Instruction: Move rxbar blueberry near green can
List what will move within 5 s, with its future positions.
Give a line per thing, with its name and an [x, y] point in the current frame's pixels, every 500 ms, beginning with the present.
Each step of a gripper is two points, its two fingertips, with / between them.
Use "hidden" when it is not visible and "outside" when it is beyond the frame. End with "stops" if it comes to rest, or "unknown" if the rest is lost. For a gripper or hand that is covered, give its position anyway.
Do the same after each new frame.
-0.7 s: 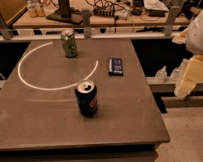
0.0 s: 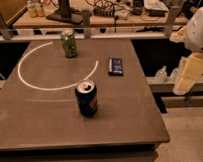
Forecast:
robot gripper: [178, 93]/[171, 39] [157, 78]/[167, 37] [140, 68]/[163, 37] [133, 64]/[163, 40] [128, 62]/[162, 44] [122, 61]/[160, 47] [116, 60]/[159, 52] [111, 61]/[154, 57] [105, 63]/[147, 61] [100, 66]/[141, 63] [101, 68]/[138, 65]

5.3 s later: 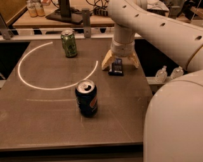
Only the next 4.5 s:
blue rxbar blueberry bar: [116, 66] [119, 66] [121, 66] [121, 64] [113, 59] [105, 56] [97, 53] [90, 50] [86, 49] [85, 55]
robot gripper: [103, 69]/[137, 67] [108, 68]/[134, 67] [113, 68]/[132, 66] [114, 66]/[128, 64] [107, 60]/[120, 58] [100, 57]/[112, 56] [92, 53]/[103, 54] [86, 50]/[96, 53] [81, 48]/[92, 52] [73, 44]/[99, 54]

